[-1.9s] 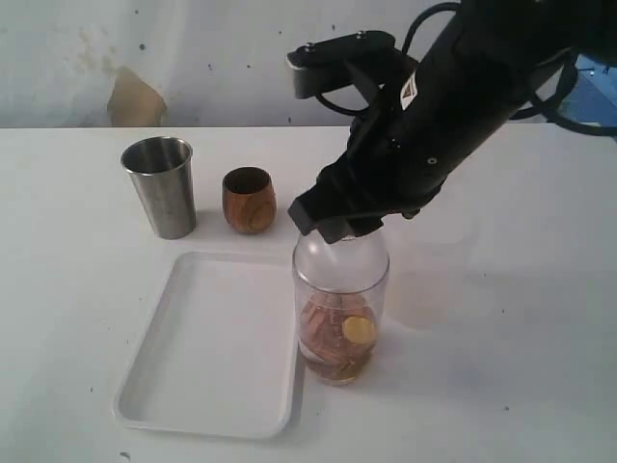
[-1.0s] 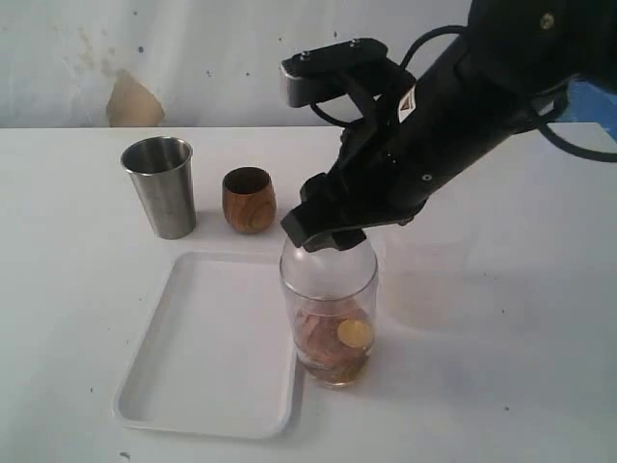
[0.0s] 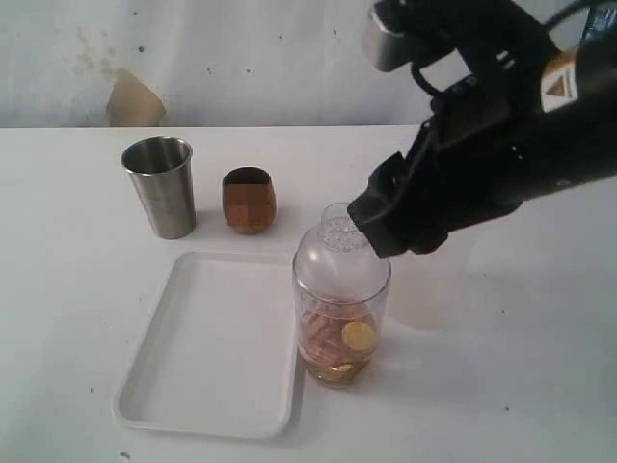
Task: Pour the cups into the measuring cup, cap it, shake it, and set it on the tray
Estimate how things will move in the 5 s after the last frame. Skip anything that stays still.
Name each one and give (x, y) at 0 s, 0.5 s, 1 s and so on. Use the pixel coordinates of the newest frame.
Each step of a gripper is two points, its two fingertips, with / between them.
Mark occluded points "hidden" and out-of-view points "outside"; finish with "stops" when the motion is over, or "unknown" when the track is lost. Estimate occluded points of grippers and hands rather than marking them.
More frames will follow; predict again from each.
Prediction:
clear plastic shaker with domed lid: (341, 295) (341, 295) (341, 295) (341, 295) (341, 295) (336, 289) (330, 287) (348, 249) (371, 202) (395, 154) (379, 131)
robot's right gripper: (352, 223)/(408, 180) (411, 288)/(471, 245) (380, 342)/(465, 277) (334, 368)/(408, 299) (307, 362)/(376, 293) (287, 348)/(352, 286) (285, 342)/(347, 283) (289, 336)/(344, 285) (307, 237)/(378, 187) (326, 216)/(401, 172) (291, 208)/(367, 157)

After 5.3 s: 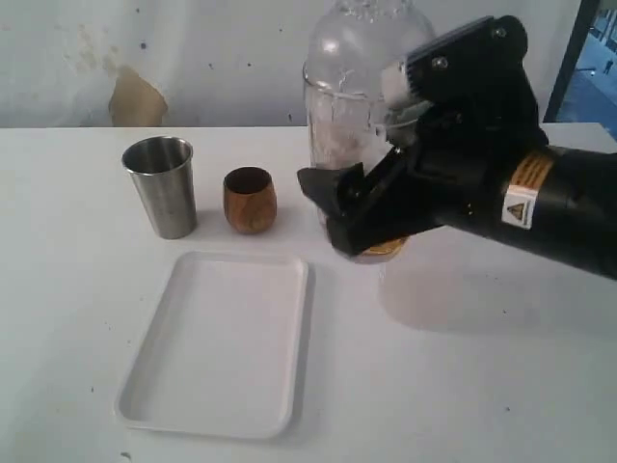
clear plastic shaker with domed lid: (369, 118) (416, 97) (464, 76) (497, 62) (496, 68) (574, 70) (615, 95) (578, 61) (559, 93) (544, 112) (523, 123)
robot's right gripper: (316, 171)/(395, 127) (368, 111)/(455, 82) (391, 84)/(483, 54) (412, 92)/(503, 65) (455, 36)/(553, 21) (555, 73)/outside (579, 167)/outside (554, 104)/outside (537, 145)/(576, 79) (537, 146)/(553, 73) (519, 150)/(522, 79)

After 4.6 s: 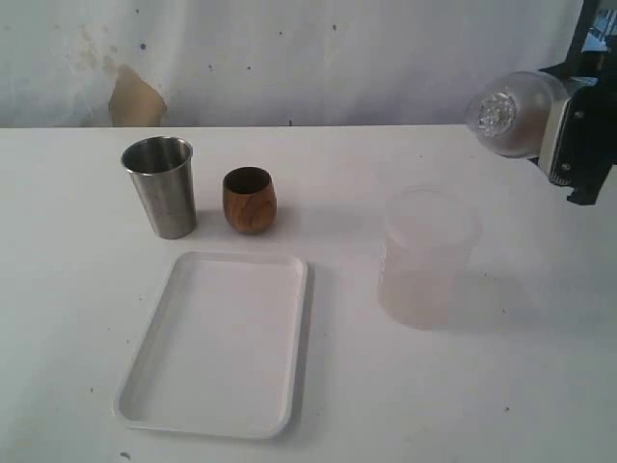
clear plastic shaker with domed lid: (540, 114) (519, 126) (506, 138) (508, 122) (514, 61) (523, 39) (533, 68) (542, 141) (542, 173) (539, 167) (540, 157)
robot's right gripper: (528, 146)/(540, 73) (517, 150)/(517, 79) (513, 152)/(501, 85) (520, 140)/(500, 76) (509, 100)/(519, 10) (476, 99)/(527, 7) (494, 131)/(536, 50) (559, 177)/(568, 93) (567, 194)/(546, 116) (584, 179)/(550, 105) (588, 160)/(550, 89)

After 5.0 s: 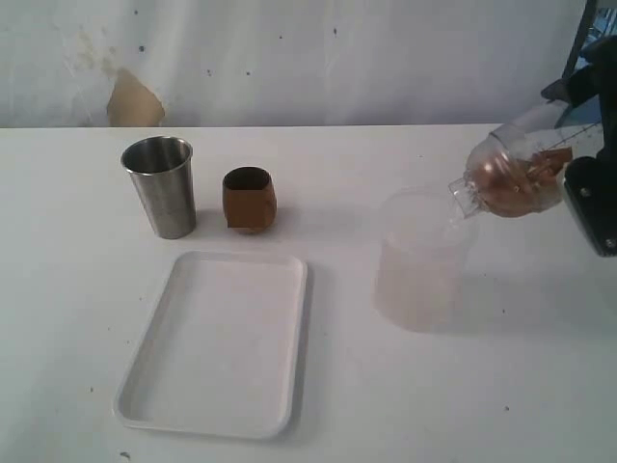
clear plastic shaker with domed lid: (540, 157) (538, 145) (537, 133) (535, 121) (521, 125) (516, 127) (516, 126) (515, 126) (515, 126) (512, 121) (504, 111)
robot's right gripper: (588, 160)/(550, 89) (589, 148)/(547, 80) (575, 117)/(532, 48) (587, 113)/(539, 48) (573, 115)/(524, 51) (561, 112)/(508, 53) stops

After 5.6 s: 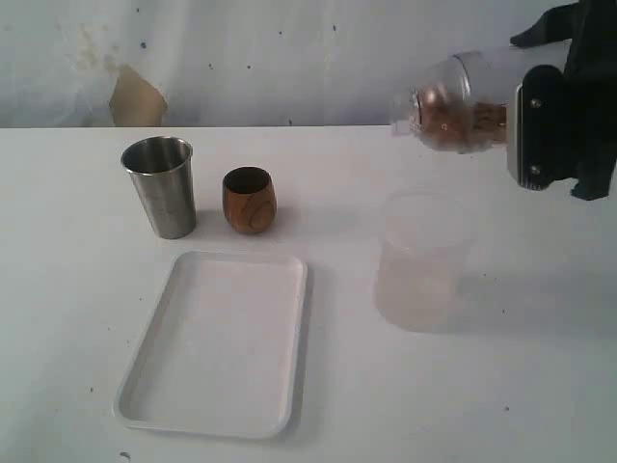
clear plastic shaker with domed lid: (496, 99) (438, 28) (311, 72) (220, 162) (182, 212) (179, 236) (177, 254) stops
robot's right gripper: (517, 132)/(512, 43) (376, 80)/outside (247, 127)/(300, 68) (153, 230)/(208, 179) (151, 265)/(201, 217) (149, 302)/(196, 247) (155, 300)/(199, 242) (150, 297)/(195, 244) (150, 297)/(195, 244) (155, 299)/(200, 245) (155, 299)/(200, 245)

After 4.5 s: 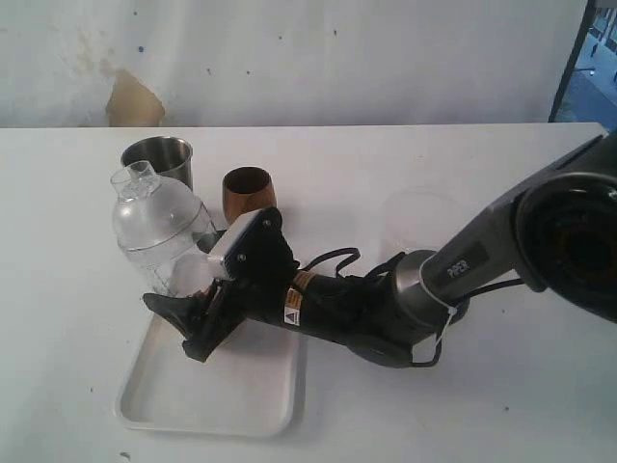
clear plastic shaker with domed lid: (175, 252) (175, 252) (177, 251) (172, 247) (140, 250) (96, 226) (84, 223) stops
robot's right gripper: (155, 299)/(200, 245) (155, 299)/(200, 245) (151, 301)/(201, 243) (147, 301)/(200, 238) (175, 294)/(225, 225) (176, 259)/(231, 165) (344, 110)/(454, 58) (571, 20)/outside outside outside outside

